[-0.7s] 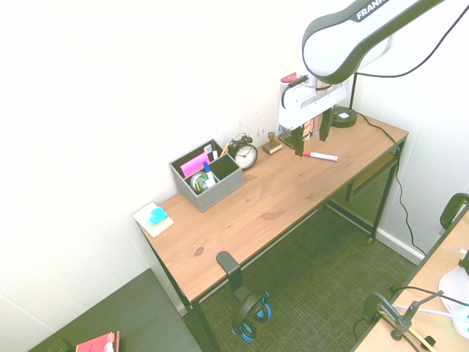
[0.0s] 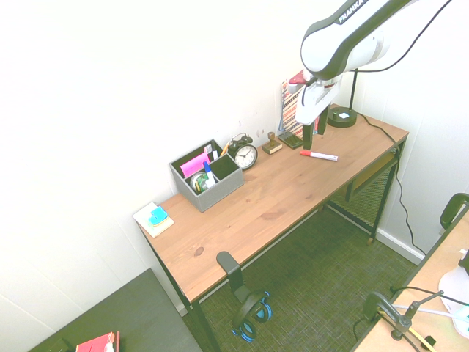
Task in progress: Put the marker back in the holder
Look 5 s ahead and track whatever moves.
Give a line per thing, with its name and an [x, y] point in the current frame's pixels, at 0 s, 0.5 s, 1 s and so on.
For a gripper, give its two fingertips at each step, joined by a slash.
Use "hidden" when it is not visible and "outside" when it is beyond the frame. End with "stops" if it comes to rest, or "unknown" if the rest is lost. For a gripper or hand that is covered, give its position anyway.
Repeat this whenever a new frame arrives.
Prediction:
white marker with red cap: [320, 155] [320, 155] [320, 155] [320, 155] [320, 155] [318, 154] [313, 152] [284, 142] [255, 139] [233, 150] [228, 158]
black two-finger robot gripper: [307, 149]/[321, 134] [314, 154]/[325, 139] [322, 159]/[328, 143] [329, 163]/[334, 149] [330, 161]/[333, 155] [330, 159]/[332, 155] [325, 155]/[329, 152] [293, 143]/[298, 141] [259, 137]/[266, 136] [232, 148]/[239, 147] [226, 156]/[233, 155]

